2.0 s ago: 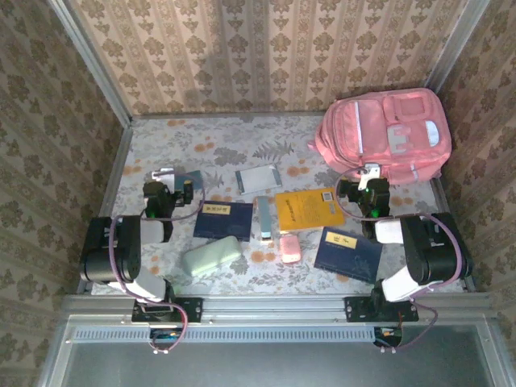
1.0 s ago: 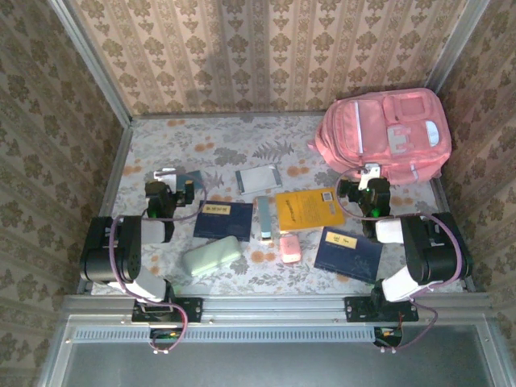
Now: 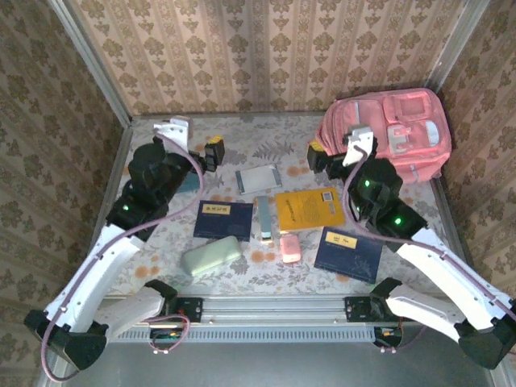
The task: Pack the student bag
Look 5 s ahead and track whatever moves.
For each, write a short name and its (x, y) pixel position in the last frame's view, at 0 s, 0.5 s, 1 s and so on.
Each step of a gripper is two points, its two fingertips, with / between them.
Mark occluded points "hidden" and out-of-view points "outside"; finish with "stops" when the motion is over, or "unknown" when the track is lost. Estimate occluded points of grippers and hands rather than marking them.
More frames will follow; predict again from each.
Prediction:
pink backpack: (383, 135) (383, 135) (383, 135) (383, 135) (383, 135) (382, 134) (381, 130) (331, 138) (303, 147) (311, 151) (318, 155)
robot's left gripper: (182, 130)/(217, 137) (176, 171)/(204, 163) (200, 171)/(230, 173) (200, 176)/(230, 178) (200, 175)/(229, 177) (202, 175)/(231, 177) (202, 175)/(231, 177) (191, 175)/(219, 171) (183, 175)/(209, 166) (231, 170)/(242, 153) (270, 154)/(272, 149)
robot's right gripper: (316, 141)/(352, 134) (319, 134)/(351, 137) (313, 131)/(341, 134) (329, 127)/(348, 127) (322, 129)/(335, 129) (322, 135)/(330, 136) (330, 123)/(330, 123) (295, 99)/(295, 98) (278, 142)/(278, 141) (297, 158)/(297, 157) (304, 164)/(305, 162)

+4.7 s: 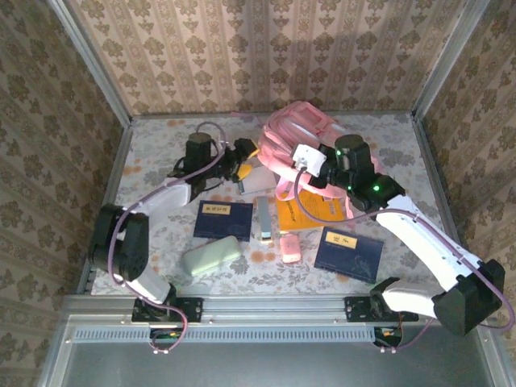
pink backpack: (314, 152) (321, 156) (327, 160) (332, 163) (338, 164) (339, 165) (340, 165) (328, 167) (313, 169) (303, 170) (302, 169)
robot's left gripper: (251, 167)/(258, 150) (275, 149)/(275, 148) (289, 156)/(289, 156) (296, 170)/(296, 169) (297, 172)/(298, 172) (297, 173)/(297, 172) (297, 174)/(298, 173) (269, 168)/(280, 161) (241, 161)/(251, 162) (254, 180)/(262, 183) (255, 180)/(262, 181)
robot's right gripper: (300, 159)/(300, 158) (302, 168)/(313, 151) (314, 156)/(332, 147) (313, 152)/(334, 147) (302, 154)/(319, 152) (304, 156)/(316, 154) (307, 157)/(309, 157) (310, 150)/(312, 149) (302, 157)/(303, 156) (305, 156)/(306, 155) (306, 155)/(307, 154)

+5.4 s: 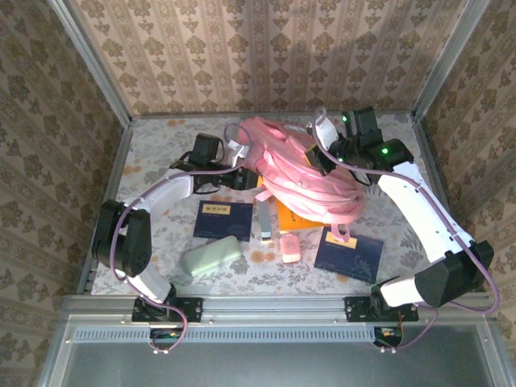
pink backpack: (303, 169) (303, 169) (302, 169) (302, 170) (303, 171) (303, 170) (295, 171) (290, 170) stops
robot's left gripper: (259, 182)/(262, 183) (260, 183)/(262, 183) (264, 186)/(269, 188) (263, 185)/(264, 185) (264, 195)/(264, 195) (269, 198)/(269, 198) (262, 197)/(262, 197) (258, 192)/(264, 192) (247, 186)/(254, 186) (245, 188)/(255, 188) (241, 185)/(251, 181)
robot's right gripper: (306, 154)/(307, 153) (306, 154)/(307, 153) (305, 155)/(306, 154) (305, 154)/(306, 154) (299, 159)/(300, 158) (298, 155)/(299, 154) (294, 158)/(295, 158) (291, 159)/(292, 158) (291, 158)/(292, 158) (291, 159)/(292, 158) (294, 155)/(295, 155)

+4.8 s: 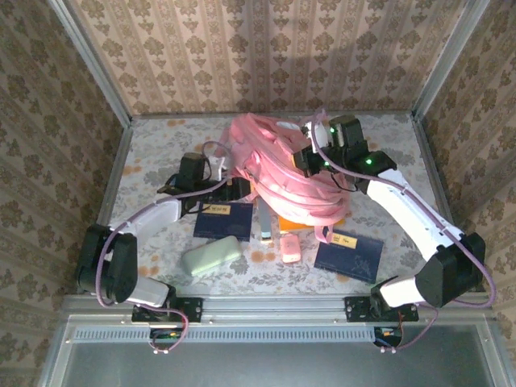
small white-grey notebook: hidden (257, 178) (257, 178) (257, 178) (257, 178) (257, 178) (252, 177) (251, 176) (249, 174) (247, 170) hidden
robot's left gripper: (240, 191)/(253, 189) (247, 176)/(253, 172) (251, 175)/(255, 171) (252, 177)/(255, 174) (253, 176)/(254, 176) (251, 182)/(252, 182) (268, 183)/(268, 183) (281, 185)/(281, 184) (297, 202)/(298, 202) (312, 206)/(316, 204) (279, 196)/(288, 196)
robot's right gripper: (293, 157)/(294, 156) (296, 152)/(297, 152) (299, 149)/(300, 149) (299, 148)/(300, 148) (300, 147)/(301, 147) (298, 151)/(299, 150) (298, 153)/(299, 153) (302, 150)/(303, 149) (297, 151)/(298, 150) (290, 155)/(291, 155) (288, 157)/(289, 157)

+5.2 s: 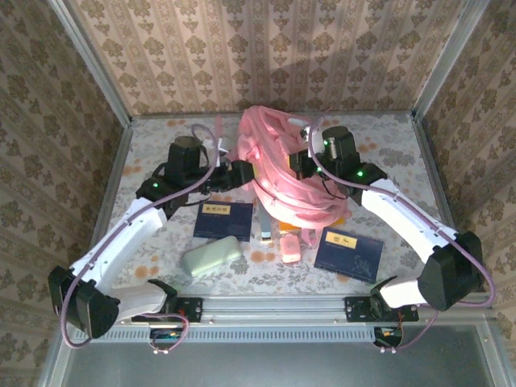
pink backpack: (293, 166) (292, 170) (293, 172) (295, 172) (294, 169) (289, 163) (288, 159) (289, 159) (287, 158) stops
robot's left gripper: (247, 178)/(258, 174) (250, 174)/(261, 165) (257, 169)/(268, 159) (263, 169)/(273, 161) (267, 162)/(268, 161) (261, 157)/(262, 156) (261, 157)/(262, 156) (261, 159)/(262, 158) (262, 160)/(263, 159) (261, 160)/(262, 159) (254, 158)/(255, 156)
robot's right gripper: (288, 158)/(289, 158) (286, 163)/(287, 162) (285, 165)/(286, 165) (282, 166)/(283, 166) (281, 164)/(292, 159) (292, 189)/(302, 186) (282, 213)/(295, 210) (275, 206)/(287, 204) (277, 203)/(287, 202) (279, 203)/(283, 202) (290, 197)/(292, 197)

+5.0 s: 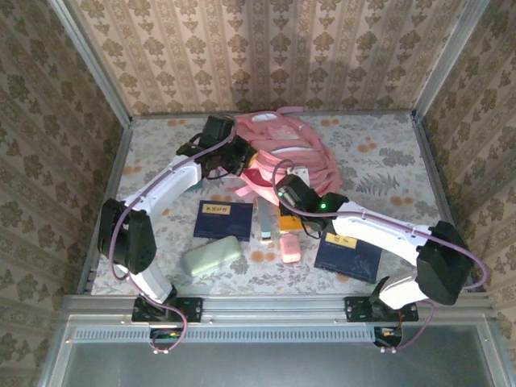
pink backpack: (284, 157) (281, 157) (270, 160) (268, 159) (276, 156) (289, 155) (287, 157) (288, 157) (287, 157) (283, 155) (281, 154)
blue-grey stapler: (264, 219) (264, 219) (264, 219) (264, 219) (264, 219) (263, 219) (260, 220) (259, 220) (257, 219) (252, 219) (248, 219)
small white-grey notebook: (239, 167) (236, 166) (225, 164) (223, 164) (220, 163) (219, 162) (219, 162) (219, 162) hidden hidden hidden
robot's left gripper: (254, 158)/(255, 156) (250, 159)/(251, 157) (242, 159)/(243, 157) (240, 156)/(241, 155) (247, 145)/(249, 143) (223, 155)/(236, 143) (226, 194)/(237, 180) (242, 193)/(250, 184) (246, 184)/(246, 184) (237, 180)/(238, 179) (234, 170)/(235, 169)
robot's right gripper: (289, 197)/(291, 197) (293, 197)/(294, 197) (292, 205)/(293, 204) (298, 201)/(299, 200) (300, 201)/(300, 201) (270, 207)/(270, 207) (258, 205)/(259, 205) (259, 204)/(259, 204) (263, 201)/(263, 201) (278, 204)/(278, 204) (292, 205)/(292, 205)

